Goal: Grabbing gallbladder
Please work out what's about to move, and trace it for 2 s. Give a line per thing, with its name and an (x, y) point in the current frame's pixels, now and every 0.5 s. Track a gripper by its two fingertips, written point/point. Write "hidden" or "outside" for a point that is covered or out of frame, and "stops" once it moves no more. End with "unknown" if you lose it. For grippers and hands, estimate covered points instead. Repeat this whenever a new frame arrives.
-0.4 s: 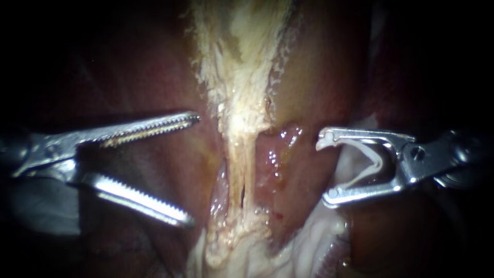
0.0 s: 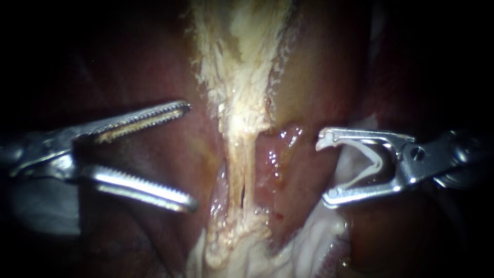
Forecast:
left gripper: (189, 105)/(195, 205) (209, 89)/(242, 150) (214, 93)/(237, 135) (219, 98)/(232, 120) (222, 100)/(229, 110)

